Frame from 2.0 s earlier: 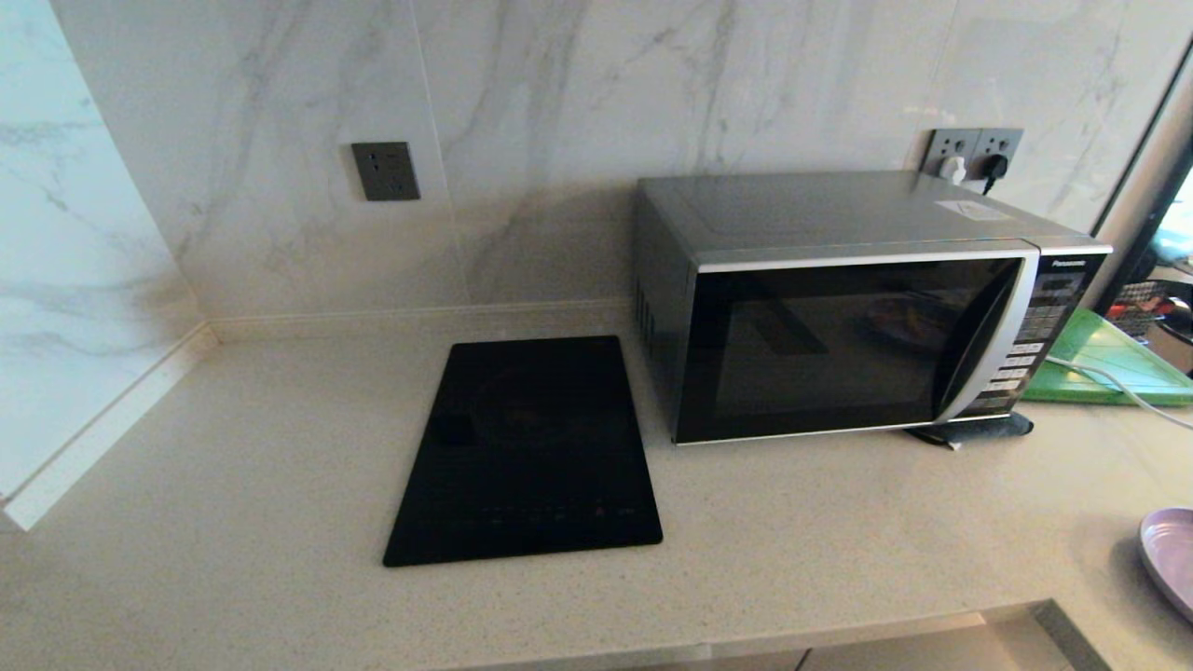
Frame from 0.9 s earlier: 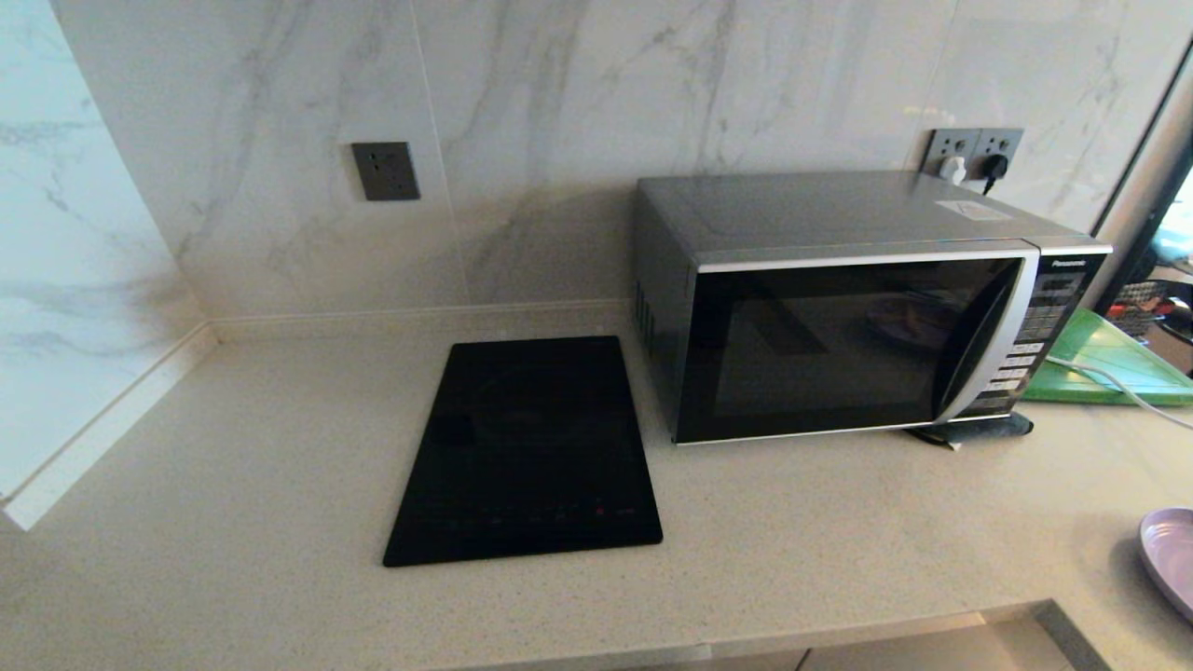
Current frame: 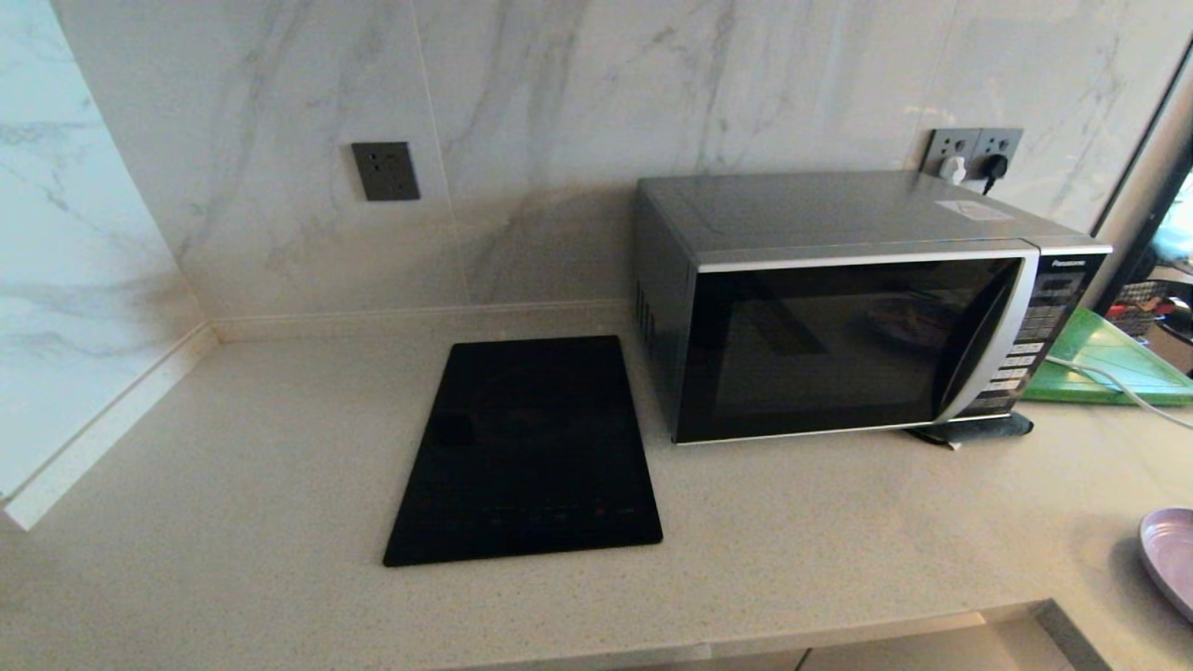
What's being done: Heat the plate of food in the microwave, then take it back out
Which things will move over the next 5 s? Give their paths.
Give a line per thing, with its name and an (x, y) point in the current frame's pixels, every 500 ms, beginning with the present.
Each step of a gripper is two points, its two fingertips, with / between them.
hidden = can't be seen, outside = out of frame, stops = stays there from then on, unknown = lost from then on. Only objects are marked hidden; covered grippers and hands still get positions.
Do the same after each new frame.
robot's right gripper: outside outside outside outside outside outside (1150, 392)/outside (1130, 382)/outside (1158, 369)/outside outside (1151, 385)/outside

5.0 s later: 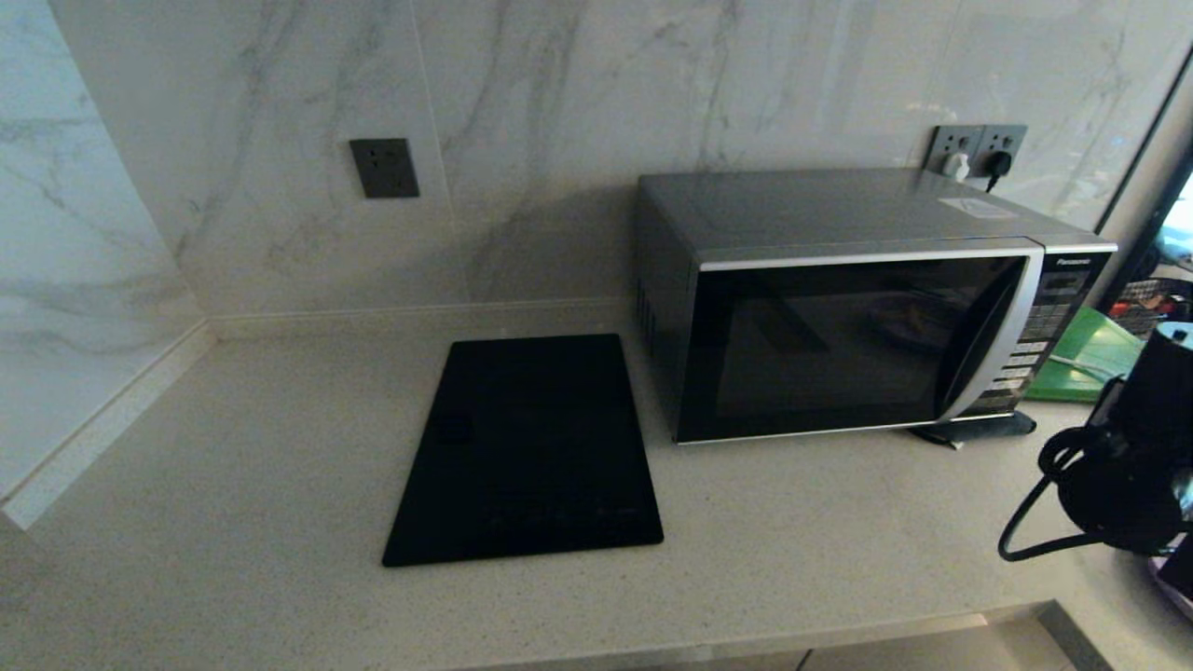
robot's right gripper: (1151, 385)/outside (1099, 398)/outside (1072, 411)/outside (1038, 396)/(1164, 444) (1010, 363)/(1118, 416) (1011, 373)/(1119, 427) (993, 360)/(1092, 412) (978, 355)/(1075, 404) (960, 348)/(1052, 393) (949, 340)/(1036, 383) (961, 339)/(1048, 381)

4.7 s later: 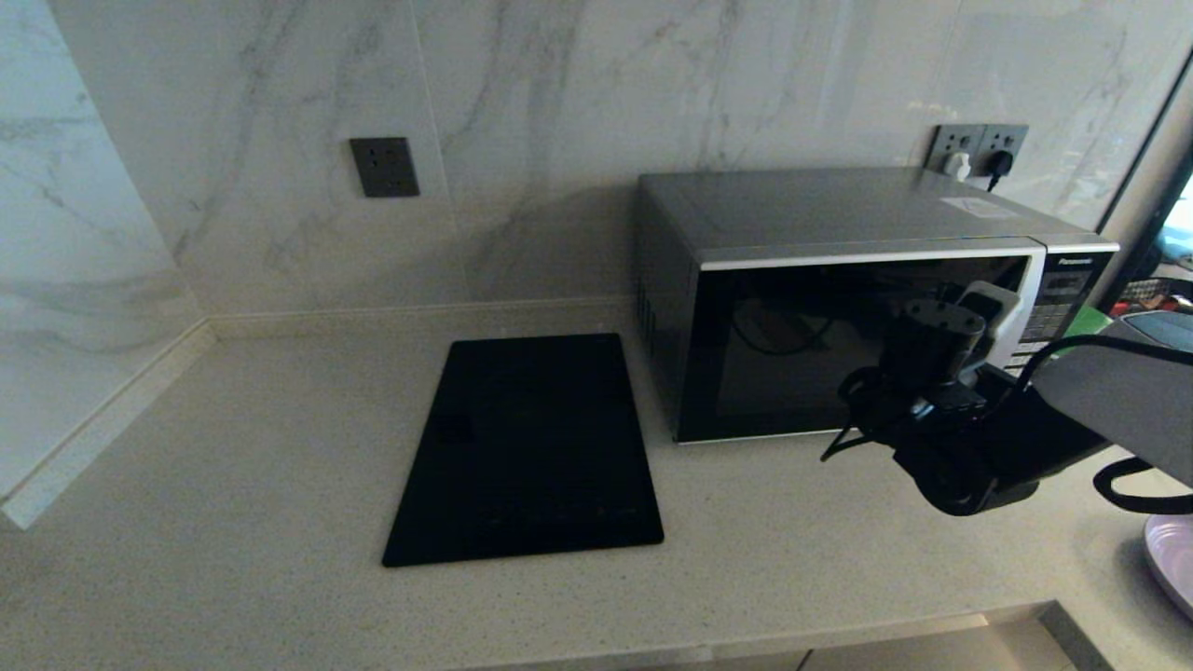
robot's right gripper: (952, 339)/(1038, 381) (969, 339)/(1056, 381) (986, 336)/(1074, 379) (996, 335)/(1085, 378) (1000, 329)/(1089, 371) (1000, 329)/(1087, 370) (988, 336)/(1074, 375) (989, 340)/(1052, 368) (1008, 354)/(1013, 357) (1017, 350)/(1022, 352) (1026, 363)/(1031, 365)

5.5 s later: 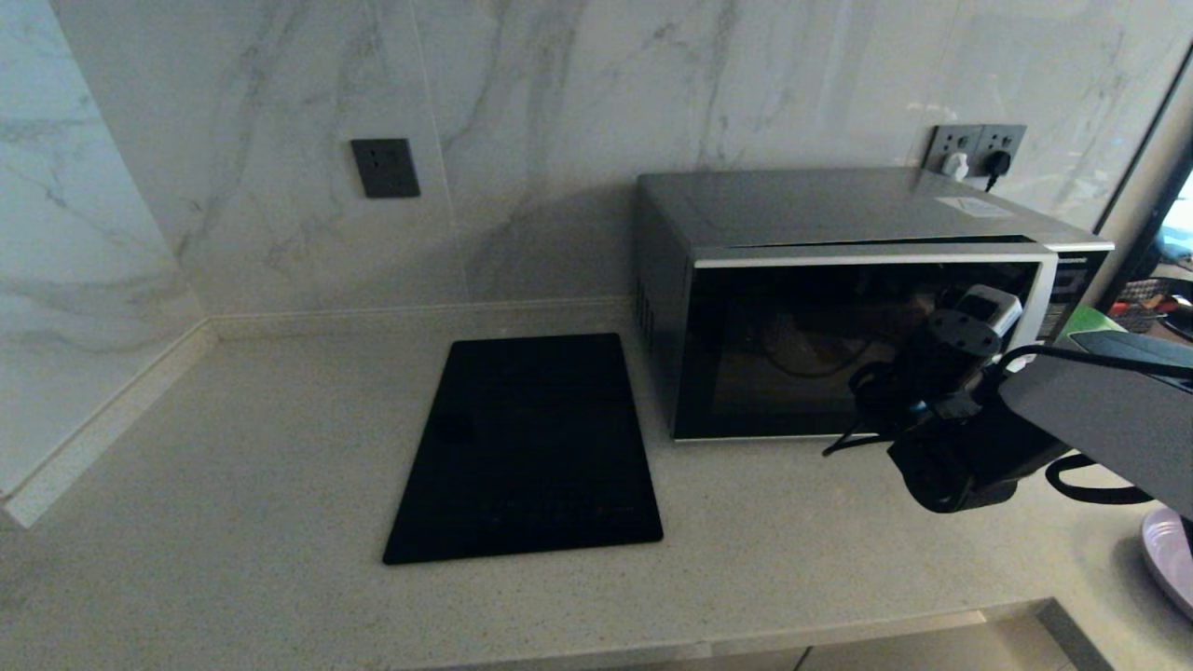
robot's right gripper: (1020, 361)/(1025, 363) (1018, 361)/(1024, 364) (993, 356)/(1021, 368) (958, 340)/(1029, 369) (965, 276)/(1072, 312) (1033, 243)/outside (1054, 267)/outside (1093, 285)/outside outside outside outside

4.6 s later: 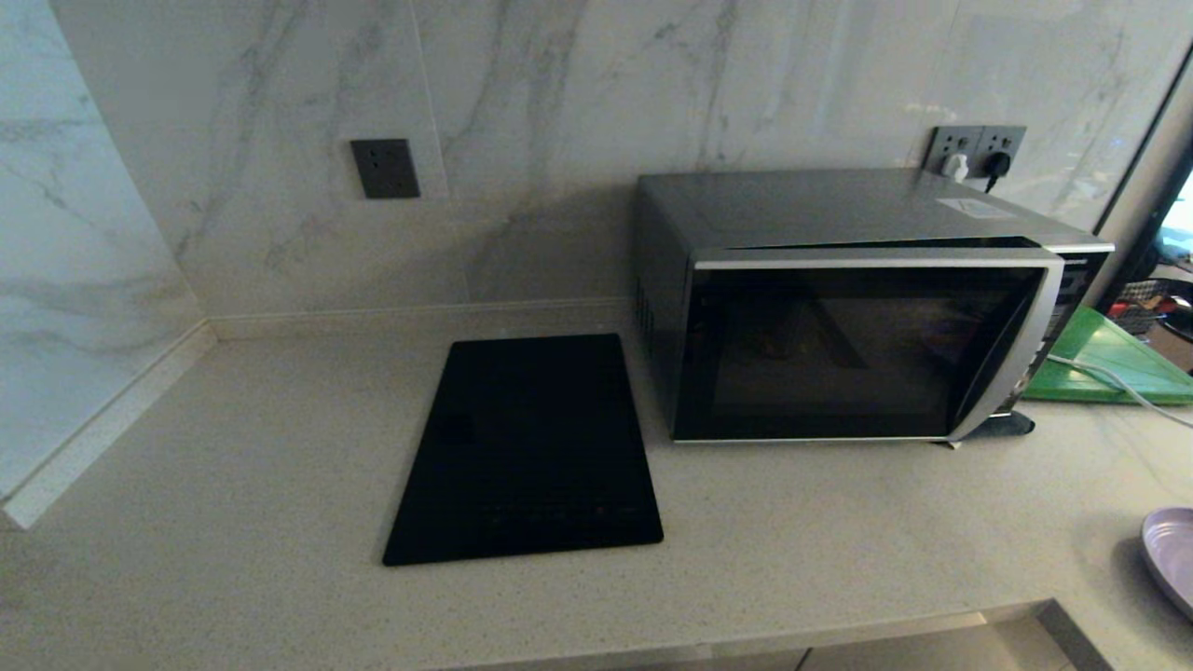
microwave door: (863, 350) (863, 350) (863, 350) (863, 350) (863, 350) (864, 350) (867, 352) (877, 359) (894, 377) (908, 393) (913, 398)
robot's right gripper: outside (1180, 226)/(1184, 226) (1078, 212)/(1080, 213) (1041, 216)/(1044, 217) (1030, 238)/(1032, 239) (1030, 245)/(1032, 245) (1032, 255)/(1035, 256) (1050, 262)/(1052, 263) (1073, 288)/(1076, 288) (1109, 324)/(1112, 325) (1149, 334)/(1152, 335)

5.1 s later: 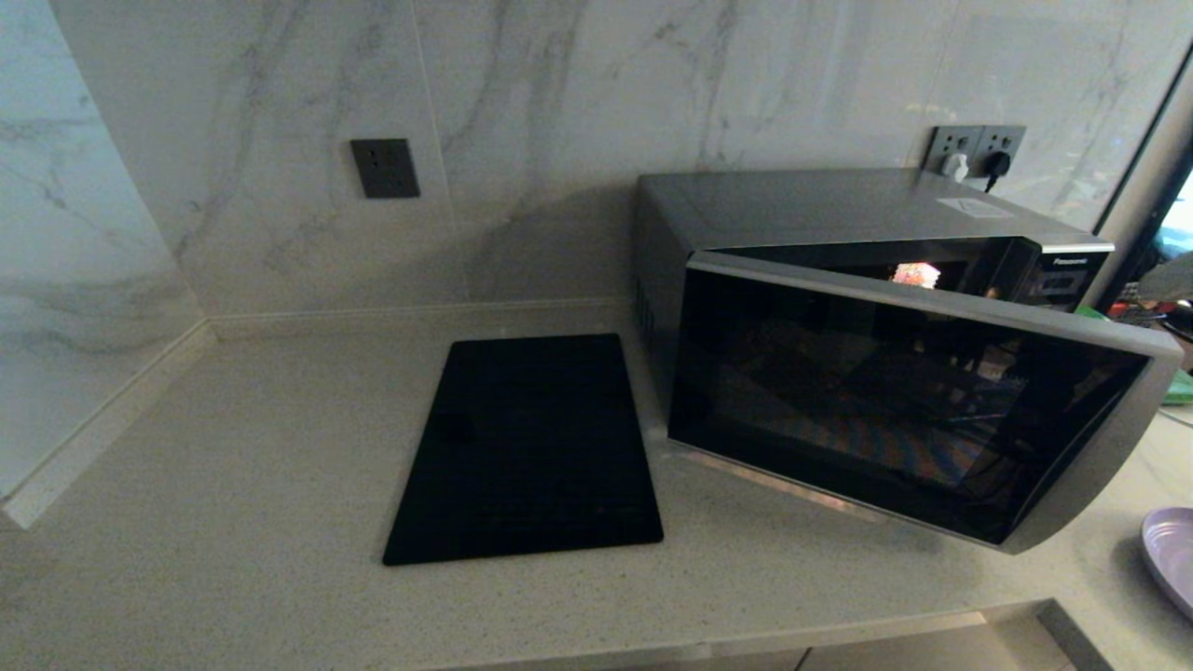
microwave door: (913, 399) (913, 399) (914, 400) (919, 412) (923, 436) (919, 457) (907, 475) (892, 491) (856, 509) (818, 516) (787, 518)
robot's right gripper: (1151, 298)/(1154, 299) (1117, 278)/(1120, 279) (1090, 306)/(1093, 306) (1096, 333)/(1099, 334) (1113, 359)/(1117, 360) (1112, 406)/(1115, 407) (1091, 443)/(1094, 443) (1073, 472)/(1075, 473) (1062, 515)/(1064, 515) (1064, 517)/(1066, 517) outside

